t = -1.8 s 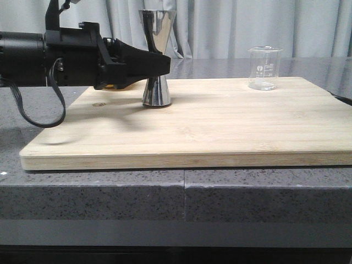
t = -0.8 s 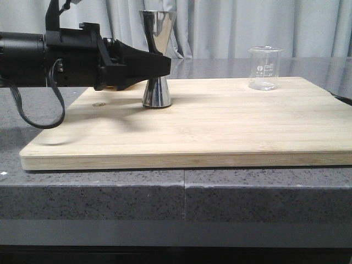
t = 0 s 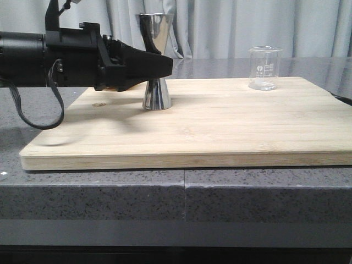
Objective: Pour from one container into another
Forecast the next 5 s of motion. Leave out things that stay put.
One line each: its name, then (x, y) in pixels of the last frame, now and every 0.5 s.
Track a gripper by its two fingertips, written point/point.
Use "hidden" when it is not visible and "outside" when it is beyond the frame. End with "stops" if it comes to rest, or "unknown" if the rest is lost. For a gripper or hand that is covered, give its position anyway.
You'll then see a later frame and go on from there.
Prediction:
robot's left gripper: (165, 64)/(171, 66) (165, 59)/(174, 62) (164, 59)/(175, 62) (153, 54)/(165, 57) (155, 60)/(165, 62) (152, 62)/(162, 64) (138, 52)/(147, 54) (115, 19)/(121, 18) outside outside outside

